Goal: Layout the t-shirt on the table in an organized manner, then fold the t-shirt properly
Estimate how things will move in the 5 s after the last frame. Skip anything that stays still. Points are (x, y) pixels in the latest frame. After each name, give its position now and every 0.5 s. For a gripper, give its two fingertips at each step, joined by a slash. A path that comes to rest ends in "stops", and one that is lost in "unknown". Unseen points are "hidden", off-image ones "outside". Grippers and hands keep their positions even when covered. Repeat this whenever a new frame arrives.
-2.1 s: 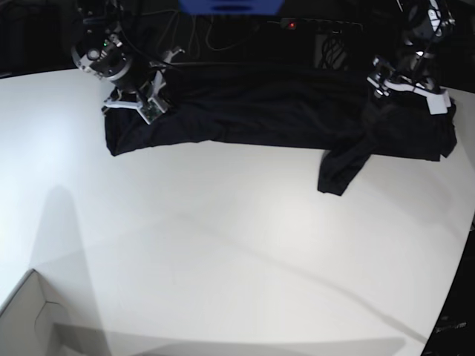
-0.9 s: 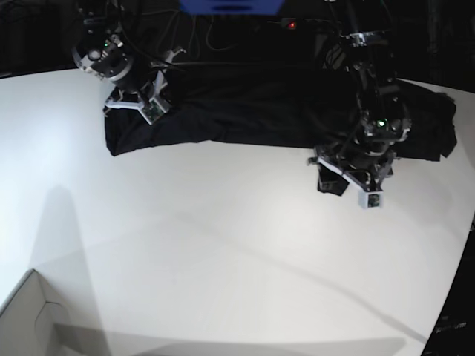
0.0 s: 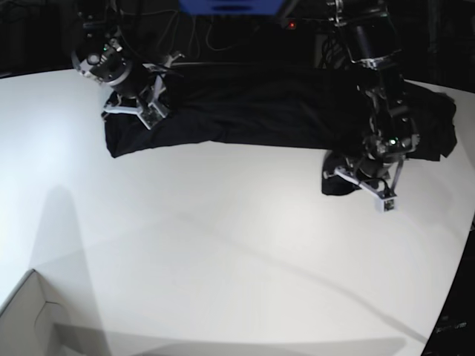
black t-shirt: (281, 113) (282, 113) (277, 112) (277, 112) (277, 112) (277, 112) (277, 112) (277, 112) (277, 112) (275, 115) (259, 120)
robot's left gripper: (351, 185)/(350, 185) (427, 169)/(426, 170) (449, 134)/(448, 135) (463, 150)/(461, 151) (458, 124)/(456, 126) outside/(461, 141) (463, 118)/(433, 128) (454, 126)/(427, 137) (435, 132)/(428, 134) (445, 153)/(441, 154) (377, 164)/(370, 162)

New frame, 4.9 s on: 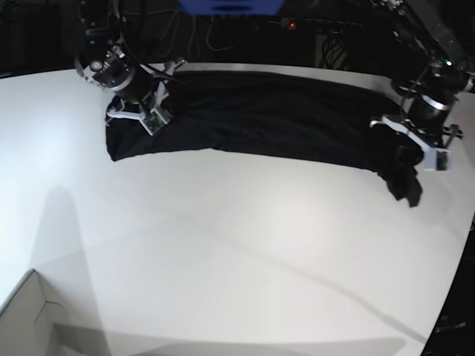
black t-shirt: (263, 121) (239, 119) (233, 117) (233, 117) (233, 117) (233, 117) (233, 117) (233, 117) (233, 117) (234, 117) (242, 117)
robot's left gripper: (406, 170)/(400, 169) (298, 143)/(292, 139) (267, 134)/(262, 129) (271, 139)/(253, 122) (274, 139)/(256, 123) (328, 162)/(307, 152) (256, 122)/(240, 105) (278, 126)/(261, 108) (413, 139)/(393, 134) (428, 123)/(410, 121) (428, 124)/(410, 122)
robot's right gripper: (173, 113)/(172, 113) (175, 113)/(174, 113) (175, 113)/(174, 113) (179, 109)/(167, 117) (172, 119)/(159, 128) (159, 120)/(145, 127) (159, 117)/(146, 124) (131, 123)/(113, 128) (132, 121)/(102, 127) (149, 123)/(124, 127) (145, 122)/(142, 122)

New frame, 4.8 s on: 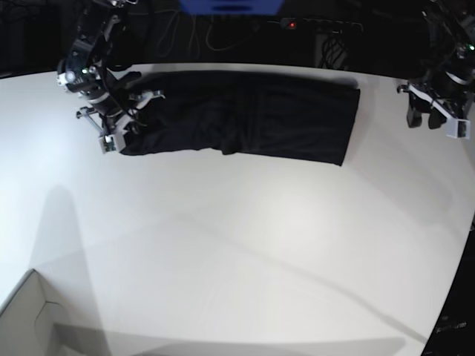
black t-shirt: (237, 116) (251, 118) (273, 119) (297, 121) (304, 127) (307, 134) (310, 137) (310, 135) (303, 134) stops
robot's left gripper: (428, 125)/(409, 123) (426, 114)/(408, 112) (422, 113)/(404, 111) (419, 121)/(401, 119) (383, 128)/(367, 123) (363, 125)/(359, 124) (353, 122)/(350, 121) (354, 121)/(350, 120) (369, 117)/(366, 116) (386, 117)/(382, 116) (387, 135)/(350, 128)
robot's right gripper: (143, 122)/(140, 122) (160, 146)/(157, 147) (237, 142)/(234, 144) (321, 126)/(319, 129) (333, 153)/(331, 156) (350, 169)/(348, 172) (362, 148)/(360, 151) (371, 134)/(370, 137) (378, 121)/(370, 149) (311, 158)/(292, 182) (258, 148)/(237, 167)

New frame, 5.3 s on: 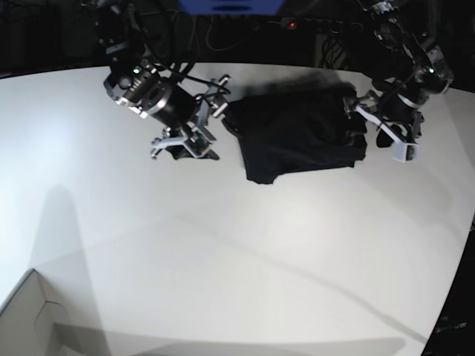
black t-shirt: (298, 133) (297, 133) (294, 133) (305, 135) (316, 136) (314, 133) (314, 133) (314, 133) (311, 135) (298, 141) (279, 149)
robot's left gripper: (375, 144)/(341, 140) (360, 151)/(328, 150) (347, 161)/(346, 161) (377, 168)/(375, 168) (371, 153)/(370, 153) (390, 140)/(365, 142) (372, 117)/(349, 120) (375, 101)/(355, 108) (368, 112)/(350, 120) (340, 122)/(334, 122) (324, 149)/(318, 146)
robot's right gripper: (239, 133)/(219, 153) (213, 128)/(192, 145) (212, 130)/(191, 147) (206, 133)/(184, 149) (206, 134)/(184, 151) (206, 138)/(184, 156) (198, 139)/(175, 156) (192, 130)/(170, 147) (193, 126)/(171, 143) (193, 127)/(171, 144) (171, 133)/(148, 148)

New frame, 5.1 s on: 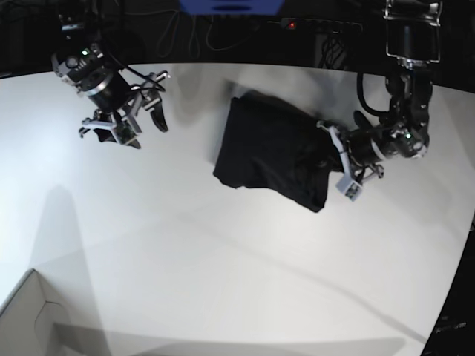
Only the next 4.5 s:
black t-shirt: (274, 151) (233, 154) (214, 155) (210, 156) stops
robot's left gripper: (321, 159)/(316, 155) (258, 191)/(256, 183) (215, 195)/(217, 187) (213, 202)/(216, 185) (217, 263)/(218, 237) (391, 233)/(373, 217) (457, 90)/(450, 88) (403, 23)/(403, 23) (327, 11)/(327, 11) (313, 23)/(313, 23)
robot's right gripper: (166, 130)/(143, 144) (139, 124)/(115, 136) (120, 111)/(95, 119) (119, 108)/(94, 116) (118, 110)/(94, 117) (113, 126)/(108, 127) (106, 106)/(104, 106) (88, 47)/(86, 47) (150, 1)/(149, 1) outside

